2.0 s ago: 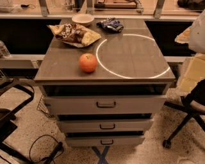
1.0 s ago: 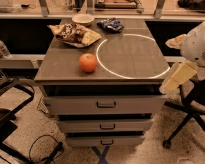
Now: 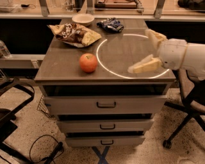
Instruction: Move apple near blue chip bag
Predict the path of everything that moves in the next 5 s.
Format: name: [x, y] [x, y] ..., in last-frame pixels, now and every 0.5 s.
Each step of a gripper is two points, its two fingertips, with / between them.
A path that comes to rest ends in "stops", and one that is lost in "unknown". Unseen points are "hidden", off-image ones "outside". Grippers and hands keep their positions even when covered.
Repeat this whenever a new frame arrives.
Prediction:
red apple: [88, 63] [88, 63] [88, 63] [88, 63] [88, 63] [88, 63] [88, 63] [86, 61] [85, 59] [84, 57] [84, 55]
robot gripper: [129, 70]/[147, 32] [123, 69]/[139, 28] [117, 70]/[132, 30] [107, 71]/[120, 33] [96, 75]/[107, 39] [90, 78]/[98, 43] [85, 78]/[92, 46] [79, 70]/[82, 49] [77, 66]/[79, 50] [77, 64]/[79, 48] [77, 62]/[78, 47]

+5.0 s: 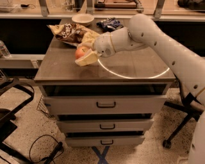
red apple: [84, 55] [93, 38] [109, 20] [123, 7] [128, 8] [132, 8] [136, 10] [135, 15] [133, 21] [131, 26] [131, 28]
robot gripper: [77, 62]/[78, 47] [85, 43]/[87, 29] [100, 21]/[103, 12] [113, 6]/[117, 1] [118, 6]/[122, 1] [123, 5]/[128, 1] [127, 7]/[133, 4] [127, 12]/[132, 9] [125, 18]/[130, 15] [123, 23]/[129, 20] [123, 24]/[129, 21]

